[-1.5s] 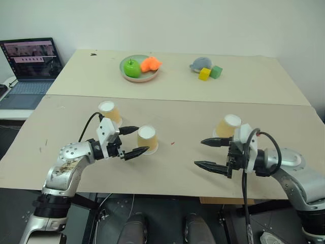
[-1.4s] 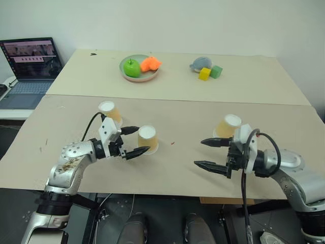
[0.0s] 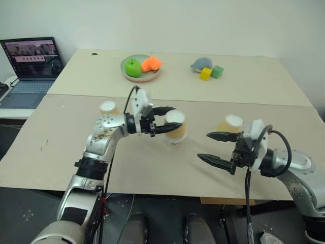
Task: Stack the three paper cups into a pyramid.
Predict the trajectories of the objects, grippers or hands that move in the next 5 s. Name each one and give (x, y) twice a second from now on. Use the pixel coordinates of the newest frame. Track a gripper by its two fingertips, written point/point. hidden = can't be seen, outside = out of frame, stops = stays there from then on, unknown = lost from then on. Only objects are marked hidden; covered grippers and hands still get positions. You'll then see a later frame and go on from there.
yellow paper cup: (175, 126) (181, 134) (183, 138) stops
yellow paper cup: (111, 115) (111, 115) (111, 115) (111, 115) (111, 115) (111, 115) (114, 112) (130, 108) (154, 129) (160, 139) (160, 130)
left gripper: (176, 109)/(183, 124) (184, 116)/(189, 133) (186, 119)/(191, 138) (169, 90)/(182, 107) (96, 96)/(118, 93) (96, 100)/(117, 98) (103, 102)/(120, 101) (123, 97)/(138, 101) (152, 113)/(161, 128) (161, 123)/(167, 140) (160, 115)/(167, 131)
right gripper: (207, 135)/(197, 155) (211, 136)/(201, 155) (215, 135)/(203, 154) (215, 131)/(203, 149) (208, 132)/(197, 149) (207, 133)/(197, 151) (209, 133)/(197, 150) (210, 132)/(198, 150) (221, 134)/(209, 152) (234, 132)/(221, 149) (234, 131)/(220, 148)

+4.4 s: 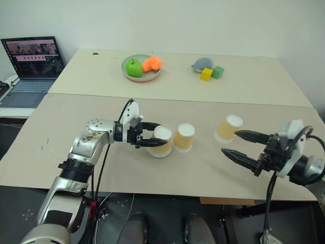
yellow paper cup: (160, 142) (159, 130) (164, 132) (161, 134) stops
yellow paper cup: (227, 129) (227, 129) (227, 129) (227, 129) (227, 129) (227, 129) (227, 129) (227, 129) (225, 125) (207, 93) (181, 110)
left gripper: (161, 125)/(168, 142) (159, 115)/(166, 131) (163, 116)/(171, 132) (166, 118)/(172, 136) (165, 76)/(175, 89) (167, 126)/(167, 152) (170, 130)/(171, 155) (165, 124)/(169, 149) (151, 118)/(159, 140) (134, 133)/(143, 149) (138, 132)/(147, 149)
right gripper: (234, 132)/(221, 149) (234, 131)/(220, 148) (235, 131)/(221, 147) (235, 131)/(221, 147) (241, 127)/(226, 142) (250, 127)/(232, 137) (245, 121)/(228, 130) (238, 118)/(222, 126) (235, 114)/(221, 120) (220, 81)/(205, 91) (192, 94)/(181, 112)

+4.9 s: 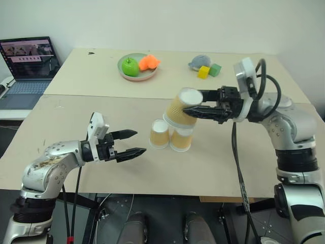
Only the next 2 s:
yellow paper cup: (183, 109) (173, 115) (173, 117) (173, 120) (173, 121)
left gripper: (138, 133)/(146, 149) (141, 130)/(150, 147) (138, 127)/(148, 143) (136, 123)/(146, 139) (128, 115)/(140, 128)
right gripper: (194, 93)/(183, 110) (182, 99)/(172, 116) (192, 90)/(186, 107) (203, 82)/(201, 97) (213, 80)/(211, 94)

